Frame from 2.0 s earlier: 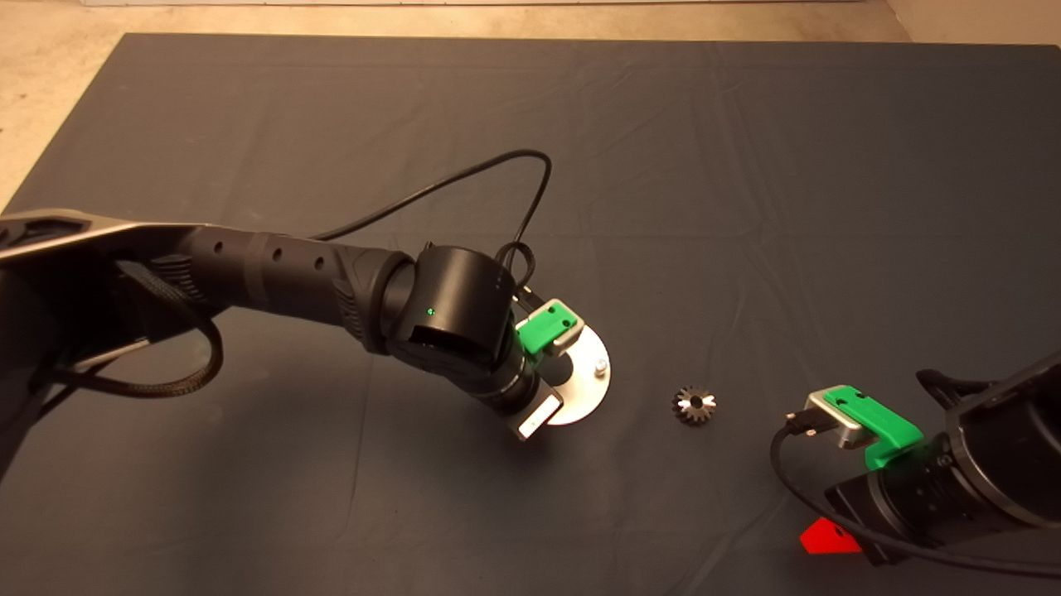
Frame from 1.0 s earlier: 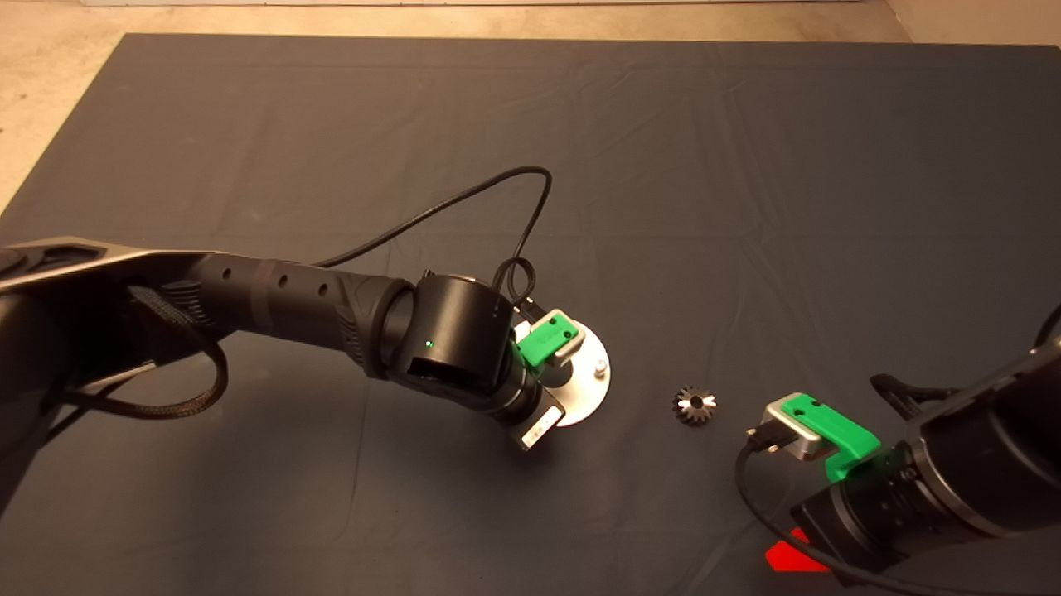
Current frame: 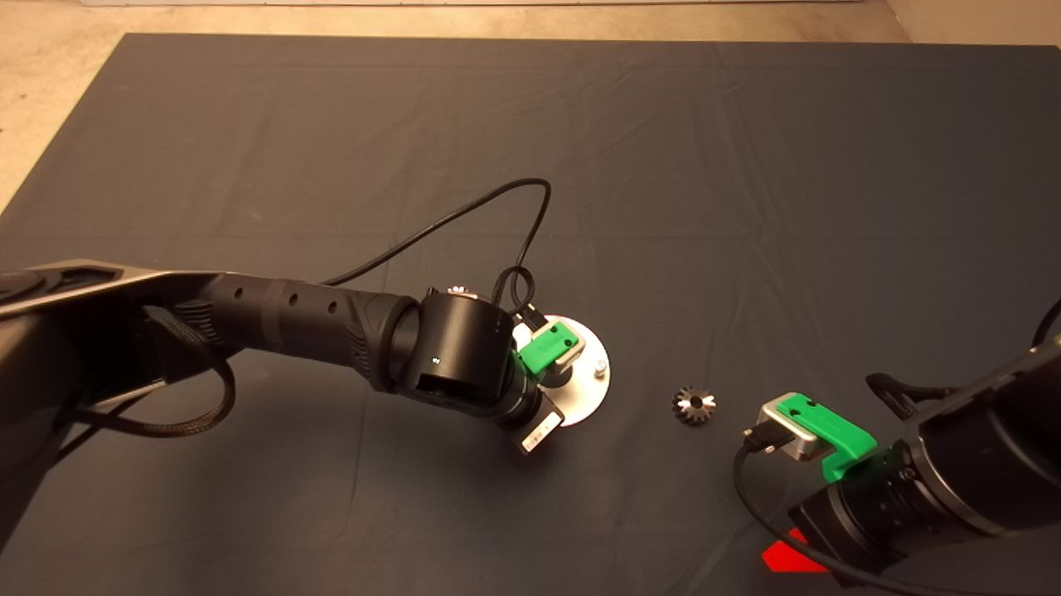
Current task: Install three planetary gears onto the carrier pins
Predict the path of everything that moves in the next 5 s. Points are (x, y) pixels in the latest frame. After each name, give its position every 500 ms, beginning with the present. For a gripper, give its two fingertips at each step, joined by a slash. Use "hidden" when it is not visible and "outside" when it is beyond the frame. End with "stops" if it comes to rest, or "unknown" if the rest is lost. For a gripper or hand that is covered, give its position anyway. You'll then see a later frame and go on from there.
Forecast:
robot's left gripper: (520, 404)/(532, 417) (518, 403)/(535, 419) (516, 404)/(540, 427) (511, 397)/(539, 422) (450, 367)/(478, 391) (412, 388)/(440, 414) (413, 364)/(440, 389) (431, 335)/(456, 360) (427, 313)/(450, 337) (425, 302)/(448, 325) (427, 298)/(450, 320)

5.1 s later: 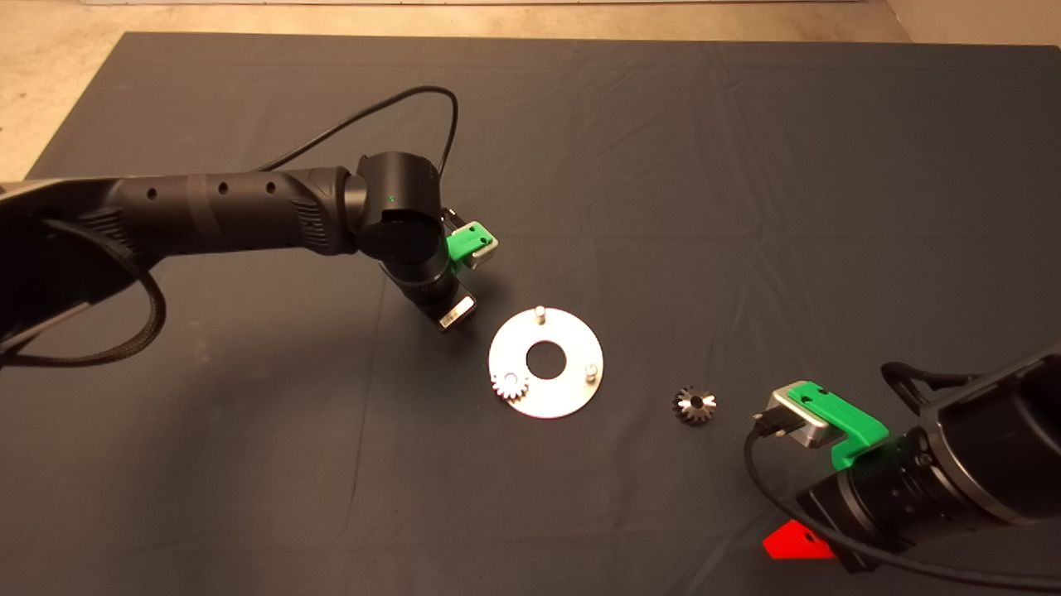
robot's left gripper: (428, 297)/(451, 319) (450, 295)/(474, 316) (456, 294)/(479, 315) (461, 296)/(480, 312) (462, 297)/(479, 311) (463, 298)/(476, 309) (467, 301)/(478, 310) (467, 302)/(478, 311) (468, 272)/(479, 283) (490, 285)/(501, 296) (521, 294)/(532, 305)
robot's right gripper: (772, 543)/(817, 518) (772, 543)/(817, 518) (772, 543)/(817, 518) (773, 543)/(817, 518) (774, 542)/(819, 518) (788, 534)/(834, 512) (907, 484)/(962, 468) (905, 484)/(959, 467) (906, 484)/(960, 467) (905, 484)/(959, 468) (904, 497)/(958, 480)

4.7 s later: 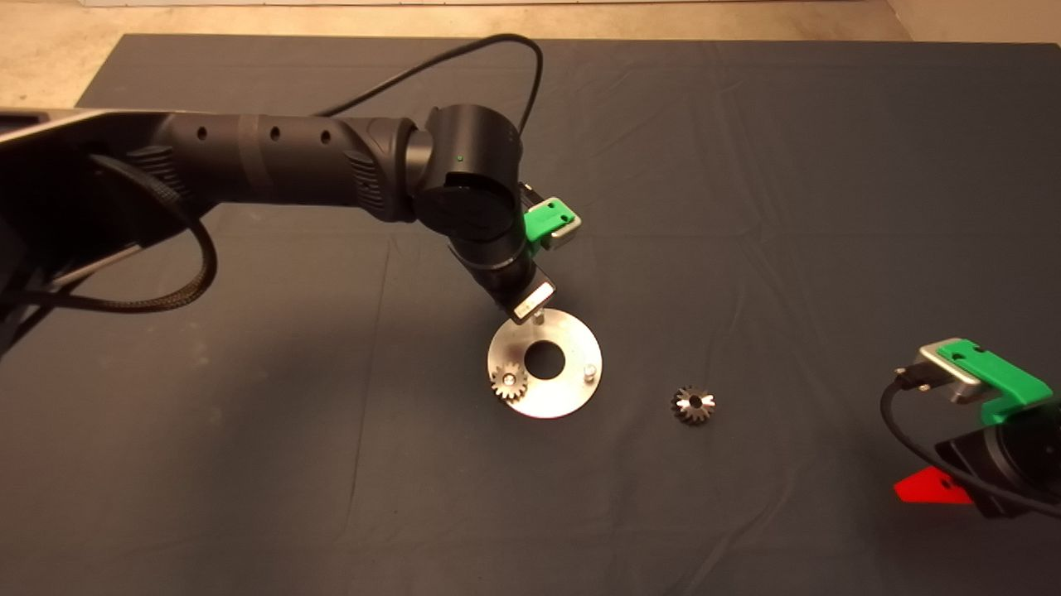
robot's left gripper: (505, 290)/(516, 301) (528, 296)/(540, 307) (535, 297)/(547, 307) (539, 295)/(551, 305) (543, 306)/(555, 315) (544, 307)/(556, 316) (544, 307)/(556, 316) (544, 309)/(555, 318) (544, 307)/(555, 316) (540, 307)/(551, 318) (528, 306)/(538, 317)

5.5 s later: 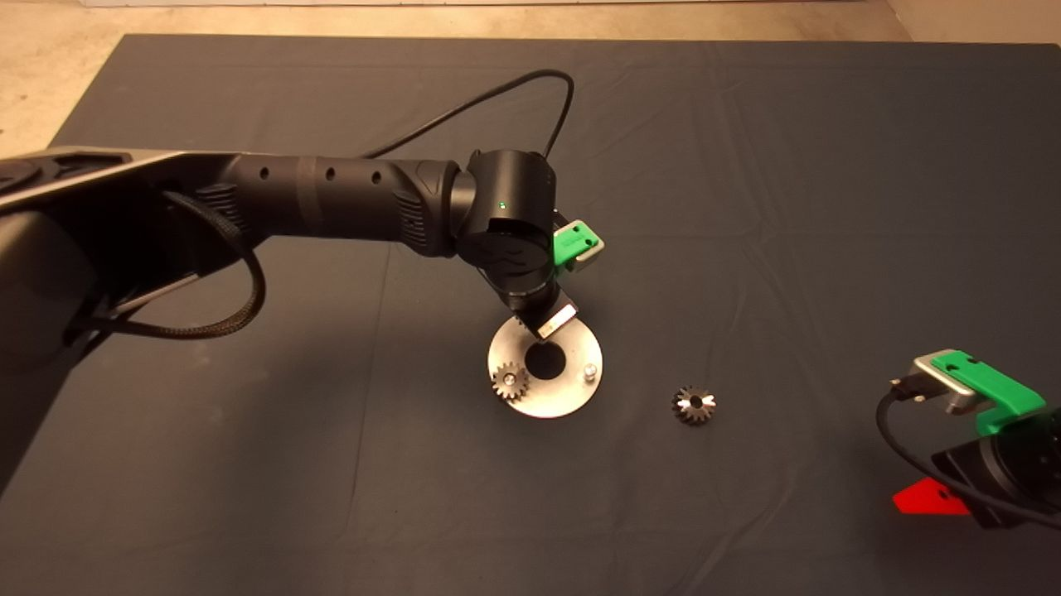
small silver gear: (532, 313) (538, 313) (539, 313) (545, 310) (548, 310) (550, 310) (552, 310) (555, 309) stops
robot's left gripper: (528, 306)/(538, 317) (535, 307)/(545, 318) (537, 307)/(547, 318) (542, 304)/(553, 314) (546, 304)/(557, 313) (548, 304)/(559, 313) (548, 304)/(559, 313) (551, 304)/(563, 313) (553, 302)/(564, 311) stops

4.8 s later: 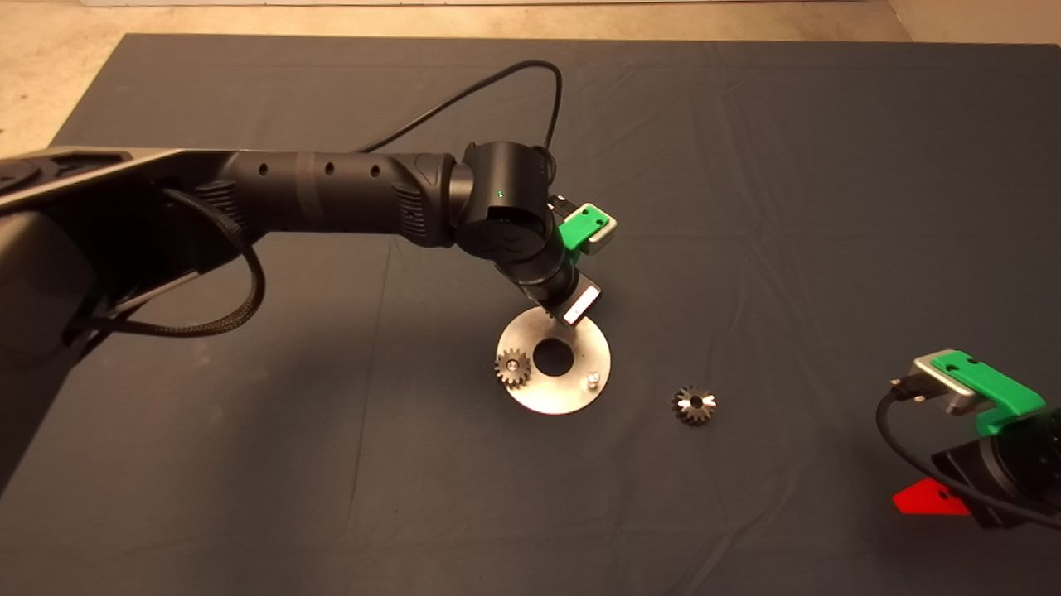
robot's left gripper: (557, 298)/(568, 306) (557, 298)/(568, 306) (557, 298)/(569, 307) (565, 302)/(575, 312) (567, 304)/(578, 315) (562, 302)/(571, 313) (559, 294)/(568, 304) (557, 293)/(566, 303) (540, 294)/(549, 304) (526, 309)/(535, 319) (522, 306)/(532, 316)

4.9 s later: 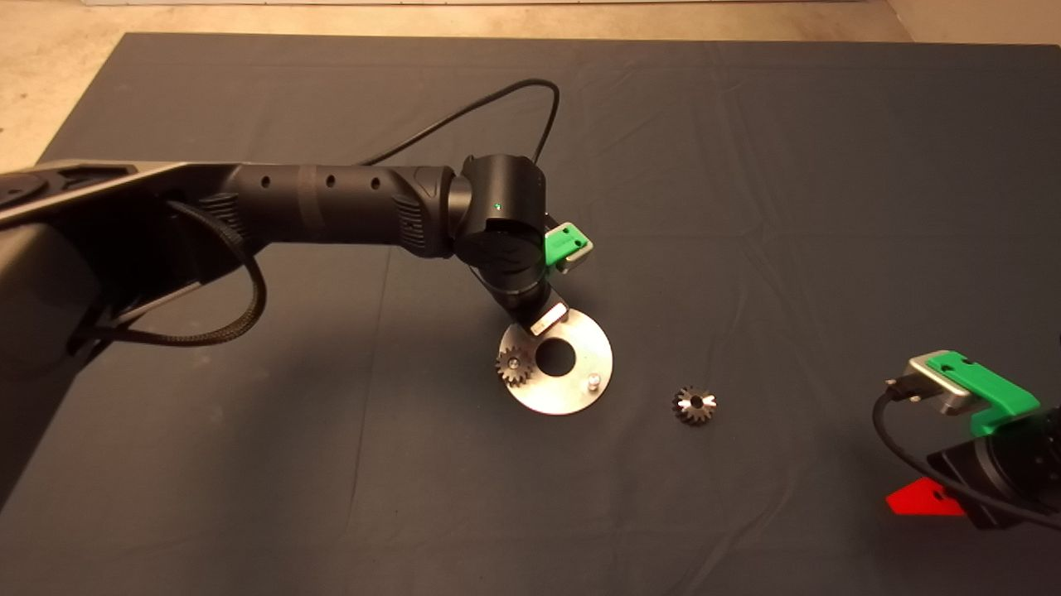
robot's left gripper: (521, 306)/(531, 316) (529, 293)/(539, 303) (537, 296)/(547, 306) (547, 301)/(557, 311) (556, 302)/(567, 311) stops

